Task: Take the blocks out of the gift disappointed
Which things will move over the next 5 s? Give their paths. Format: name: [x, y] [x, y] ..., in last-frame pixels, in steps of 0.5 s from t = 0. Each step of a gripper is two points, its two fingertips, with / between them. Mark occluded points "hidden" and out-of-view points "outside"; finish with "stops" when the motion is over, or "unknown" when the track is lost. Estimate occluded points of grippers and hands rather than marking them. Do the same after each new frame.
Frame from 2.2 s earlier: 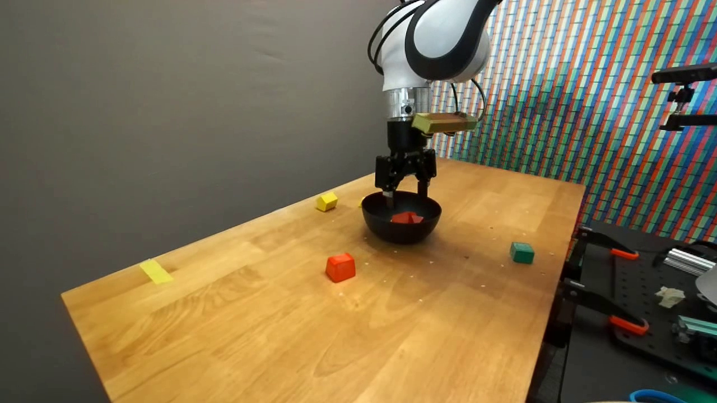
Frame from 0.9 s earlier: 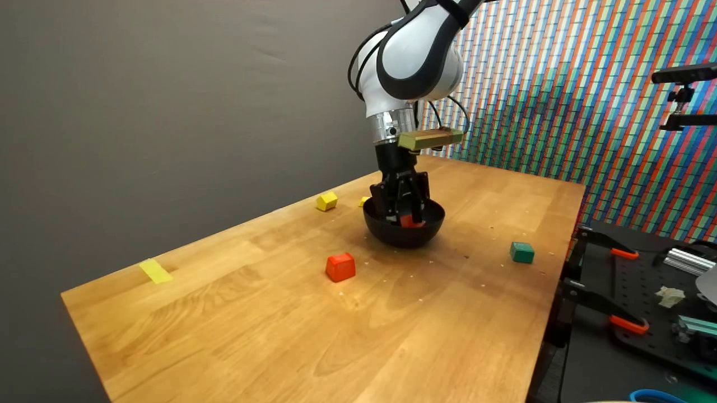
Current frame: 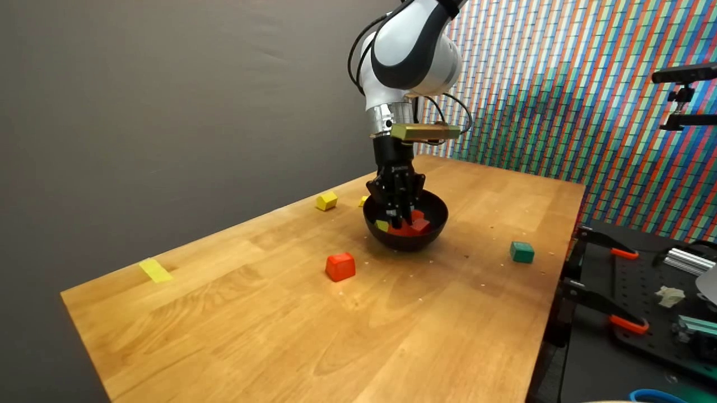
gripper: [407, 226]/[399, 229] [399, 222]/[395, 223] [408, 217]/[392, 223] [396, 200]/[382, 217] [389, 203]/[381, 224] [393, 207]/[386, 229] [392, 220]/[388, 231] [391, 226]/[390, 227] [375, 196]/[370, 200] [384, 194]/[370, 207] [397, 208]/[383, 223]

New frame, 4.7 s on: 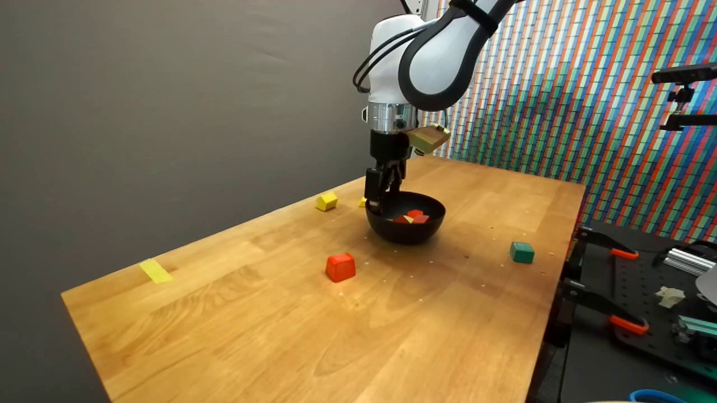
yellow rectangular block: hidden hidden hidden hidden [369, 187] [329, 181] [318, 205] [333, 224] stops
gripper: [392, 200]/[377, 215] [400, 213]/[386, 228] [399, 223]/[390, 234] [390, 220]/[385, 227] [378, 189]/[373, 195] [335, 185]/[330, 191] [323, 194]/[311, 203] [351, 176]/[326, 190] [400, 184]/[369, 202] [412, 199]/[377, 213] [426, 204]/[390, 216]

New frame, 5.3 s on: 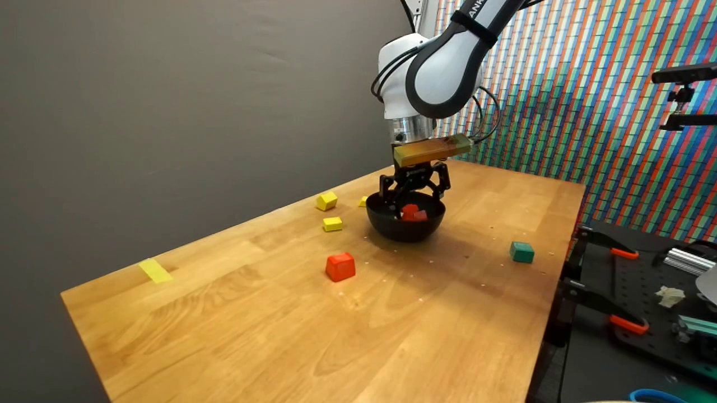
small red block: [410, 209] [414, 207] [407, 209] [397, 203] [403, 171] [398, 178] [396, 181] [397, 188] [404, 190] stops
large red wedge block: [406, 222] [406, 222] [403, 220] [392, 214] [398, 222] stops
gripper: [435, 210]/[400, 220] [431, 216]/[396, 223] [419, 225]/[396, 231] [399, 209]/[387, 211] [405, 174]/[394, 175] [401, 179]/[390, 180] [401, 180]/[390, 181] [398, 176]/[377, 179] [413, 156]/[384, 167] [436, 141]/[411, 155] [431, 194]/[397, 202]

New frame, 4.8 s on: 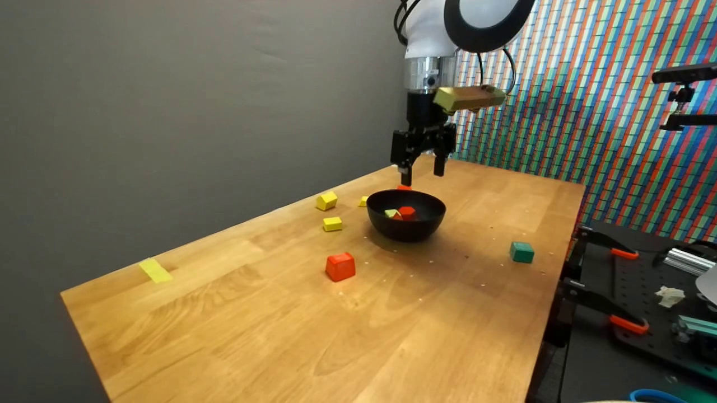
large red wedge block: [398, 222] [398, 222] [398, 222] [398, 221] [401, 218] [398, 214] [419, 211] [446, 209] [475, 249] [476, 295] [476, 298]
gripper: [437, 176]/[407, 185] [426, 204]/[391, 213] [430, 206]/[396, 215] [425, 217]/[391, 228] [414, 230]/[391, 236] [409, 227]/[390, 230] [410, 194]/[390, 196] [452, 205]/[431, 211] [489, 250]/[468, 263] [503, 277]/[466, 302] [463, 211]/[429, 228]

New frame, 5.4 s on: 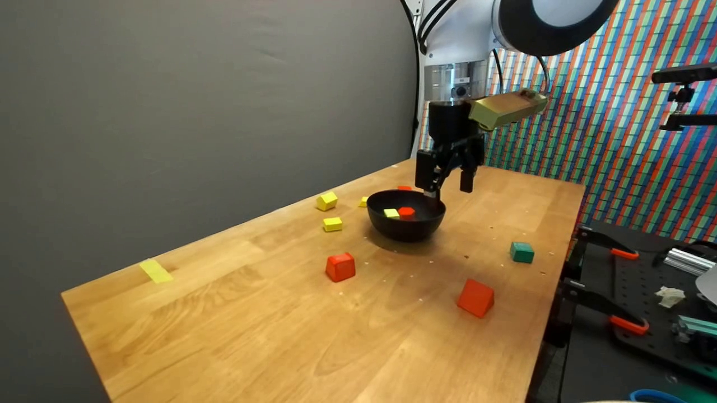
black bowl: [407, 216] [407, 216] [407, 216] [407, 213] [420, 215] [428, 217] stops
pale yellow cube: [391, 215] [391, 215] [391, 215] [395, 213] [412, 215] [421, 217] stops
red round block: [407, 214] [407, 214] [407, 214] [412, 214] [429, 219] [438, 222] stops
gripper: [464, 192]/[434, 208] [454, 195]/[420, 208] [425, 199]/[391, 206] [414, 216]/[377, 216] [399, 216]/[374, 213] [389, 200]/[363, 192] [419, 192]/[382, 185] [423, 199]/[386, 195] [435, 177]/[405, 187] [435, 169]/[408, 182] [444, 190]/[425, 208]

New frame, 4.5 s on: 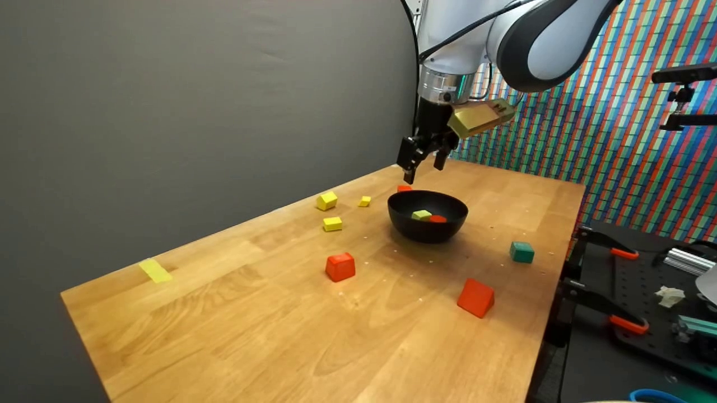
pale yellow cube: [421, 217] [421, 217] [421, 217] [421, 217] [424, 216] [423, 214] [415, 196] [408, 218] [393, 263] [365, 253] [365, 253]
gripper: [436, 169]/[408, 182] [444, 190]/[426, 208] [441, 195]/[419, 209] [436, 206]/[408, 212] [432, 210]/[413, 215] [425, 215]/[412, 218] [420, 185]/[406, 188] [417, 197]/[400, 200] [419, 233]/[388, 241] [425, 232]/[386, 243] [434, 186]/[398, 195]

